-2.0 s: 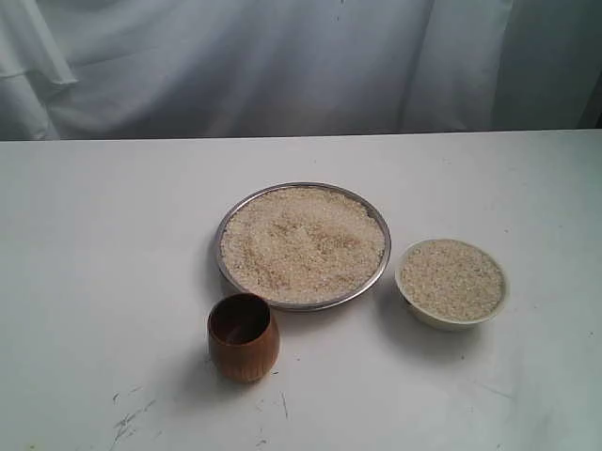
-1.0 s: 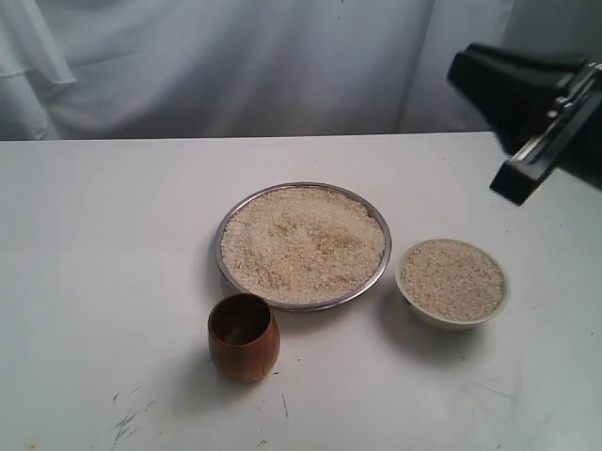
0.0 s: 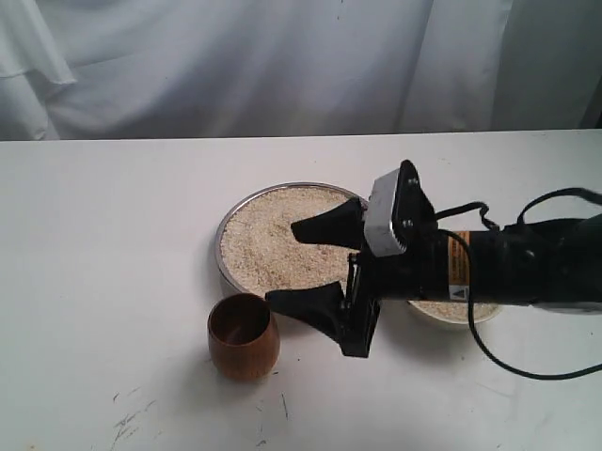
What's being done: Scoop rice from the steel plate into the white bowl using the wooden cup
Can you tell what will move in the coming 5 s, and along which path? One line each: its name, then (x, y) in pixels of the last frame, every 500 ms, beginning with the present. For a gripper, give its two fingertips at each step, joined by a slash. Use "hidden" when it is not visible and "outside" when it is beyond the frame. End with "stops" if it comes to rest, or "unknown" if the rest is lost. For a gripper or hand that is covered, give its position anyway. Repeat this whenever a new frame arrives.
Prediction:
robot's right gripper: (272, 297)/(295, 233) (259, 341)/(280, 275) (266, 365)/(282, 292) (256, 380)/(270, 305) (237, 388)/(252, 314) (220, 382)/(235, 313) (209, 393)/(224, 324) (210, 386)/(232, 321) (215, 392)/(236, 325) (220, 383)/(239, 328) (221, 387)/(237, 329)

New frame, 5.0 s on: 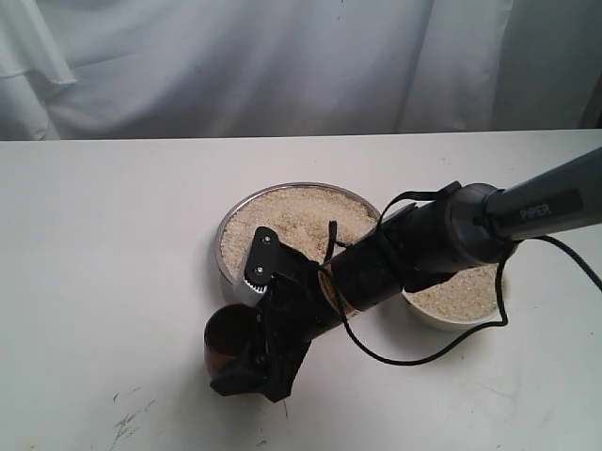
wooden cup: (240, 346) (252, 308) (290, 220) (337, 199) (343, 184) (334, 172) (321, 184) hidden hidden (326, 240) (323, 239)
steel plate of rice: (303, 246) (303, 246) (303, 246) (303, 246) (303, 246) (303, 246) (304, 246) (303, 247) (302, 250) (299, 256) (298, 260)
robot's right gripper: (221, 387)/(237, 329) (233, 341)/(248, 281) (269, 250)/(293, 193) (346, 205)/(355, 144) (360, 193)/(344, 136) (344, 187)/(312, 146) (334, 193)/(288, 170) (339, 222)/(289, 204) (339, 253)/(292, 232) (329, 274)/(288, 242) (325, 288)/(289, 251)

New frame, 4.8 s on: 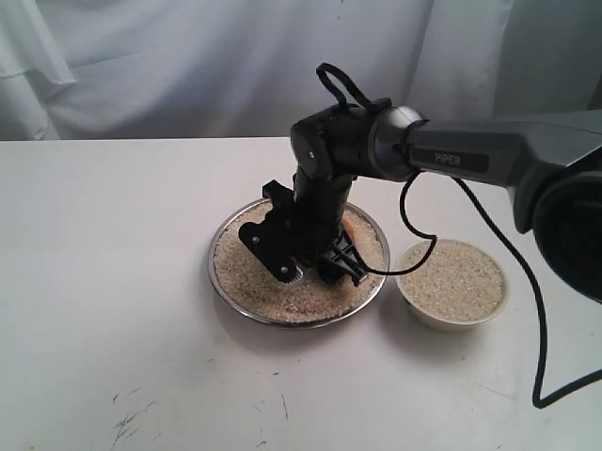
wooden cup: (325, 241) (319, 235) (329, 227) (380, 214) (432, 201) (484, 198) (471, 205) (483, 206) (491, 200) (494, 189) (489, 179)
robot's right gripper: (325, 285)/(288, 249) (318, 288)/(288, 248) (313, 261)/(293, 218) (340, 210)/(329, 166) (415, 226)/(395, 178) (478, 239)/(455, 185) (473, 253)/(436, 203) (487, 241)/(441, 199) (484, 241)/(440, 197) (499, 229)/(452, 187) (495, 213)/(445, 174)

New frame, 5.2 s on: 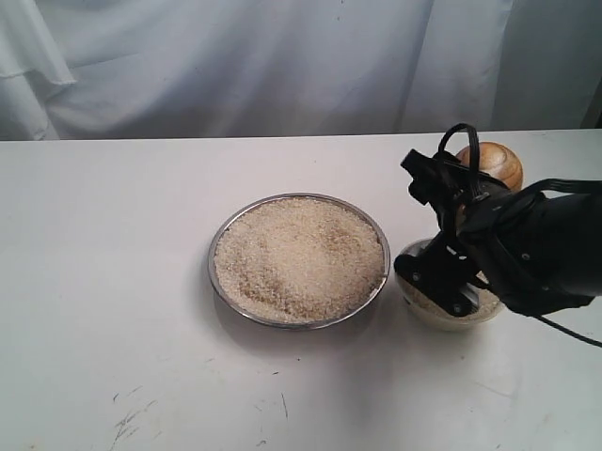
wooden cup: (487, 177) (483, 178) (478, 179) (476, 185) (483, 185) (497, 176) (495, 178) (493, 180) (489, 182) (498, 178) (529, 165)
robot's right gripper: (489, 212)/(437, 176) (484, 219)/(428, 188) (486, 217)/(429, 188) (486, 207)/(429, 178) (495, 217)/(438, 190) (509, 203)/(448, 179) (509, 210)/(444, 191) (513, 206)/(447, 189) (514, 203)/(447, 186) (515, 210)/(454, 183) (526, 206)/(489, 153)

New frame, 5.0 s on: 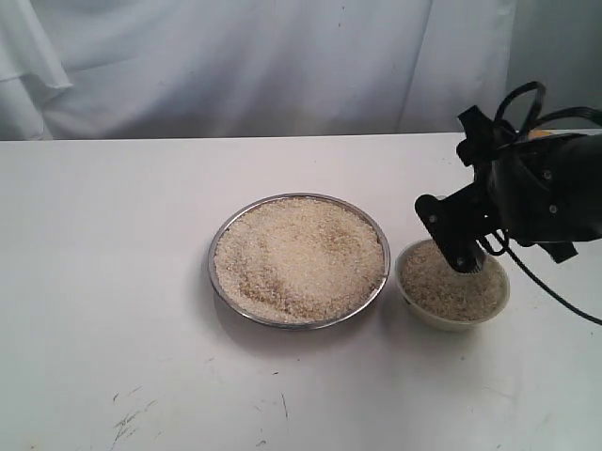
wooden cup: (529, 165) (521, 197) (452, 140) (402, 146) (383, 175) (366, 191) (378, 171) (370, 181) (331, 208) (322, 231) (317, 243)
robot's right gripper: (526, 206)/(489, 153) (495, 245)/(481, 184) (402, 149)/(437, 91) (341, 135)/(389, 102) (337, 167)/(386, 143) (322, 186)/(372, 167) (352, 150)/(403, 135) (314, 192)/(355, 170) (290, 222)/(324, 204) (277, 261)/(303, 228) (276, 263)/(304, 231)

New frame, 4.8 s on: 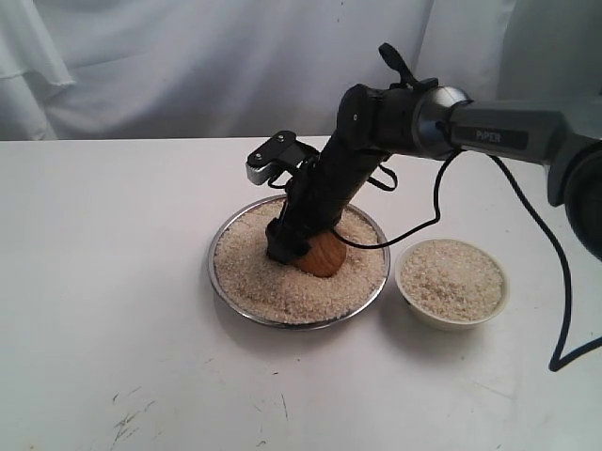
wooden cup: (316, 244) (319, 242) (320, 241) (320, 241) (320, 241) (320, 241) (320, 241) (310, 238) (306, 235) (303, 233) (303, 231)
robot's right gripper: (275, 261)/(303, 229) (281, 261)/(309, 229) (269, 266)/(298, 225) (271, 253)/(304, 208) (270, 202)/(308, 158) (308, 219)/(347, 195) (341, 243)/(384, 211) (302, 260)/(340, 229) (296, 257)/(331, 224) (291, 253)/(326, 221) (284, 249)/(330, 204)

